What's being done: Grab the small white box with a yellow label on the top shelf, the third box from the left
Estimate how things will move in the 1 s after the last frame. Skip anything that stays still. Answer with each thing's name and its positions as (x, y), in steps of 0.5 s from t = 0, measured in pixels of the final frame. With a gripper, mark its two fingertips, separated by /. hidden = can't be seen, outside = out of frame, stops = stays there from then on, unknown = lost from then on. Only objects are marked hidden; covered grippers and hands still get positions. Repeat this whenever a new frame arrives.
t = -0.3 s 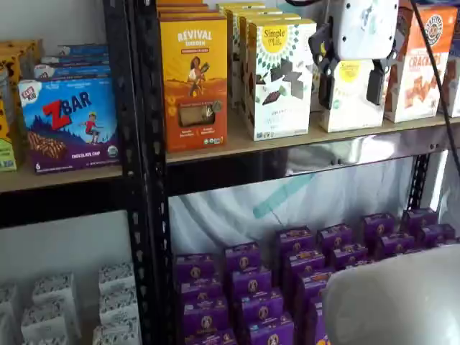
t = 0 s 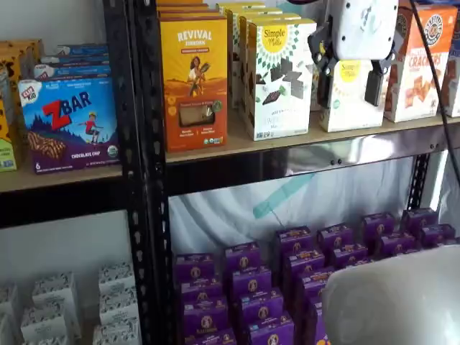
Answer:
white robot gripper with black fingers: (326, 107)/(374, 105) (328, 112)/(374, 103) (331, 105)/(373, 95)

